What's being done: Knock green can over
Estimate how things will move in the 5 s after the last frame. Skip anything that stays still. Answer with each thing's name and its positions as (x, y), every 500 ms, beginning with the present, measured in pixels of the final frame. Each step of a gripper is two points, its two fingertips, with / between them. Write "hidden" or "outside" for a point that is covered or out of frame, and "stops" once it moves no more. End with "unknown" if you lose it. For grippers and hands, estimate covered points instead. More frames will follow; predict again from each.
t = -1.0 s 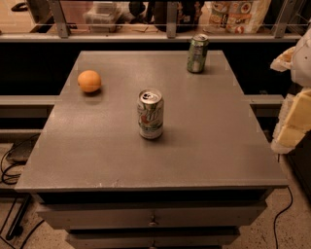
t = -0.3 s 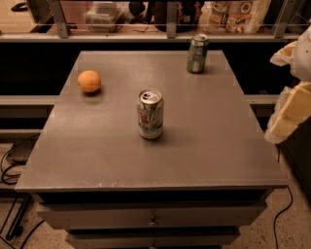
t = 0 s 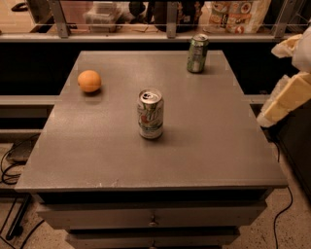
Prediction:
green can: (197, 53) (197, 53) (197, 53) (197, 53) (197, 53) (197, 53) (197, 53) (195, 54) (190, 55) (187, 52) (186, 57)
robot gripper: (262, 122)/(273, 51) (248, 102)/(267, 40) (235, 83)/(256, 31) (231, 81)/(253, 31) (218, 77)/(242, 34) (207, 73)/(233, 39) (196, 71)/(222, 41) (187, 67)/(209, 42) (180, 58)/(192, 40) (178, 58)/(187, 37) (179, 67)/(180, 42)

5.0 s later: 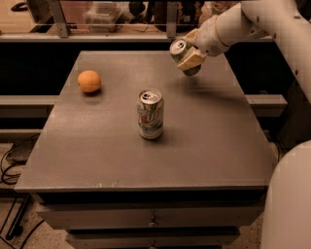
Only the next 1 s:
green can: (186, 57) (184, 70) (181, 78)
robot gripper: (179, 67)/(180, 42) (179, 81)/(176, 56) (177, 89)/(173, 63)

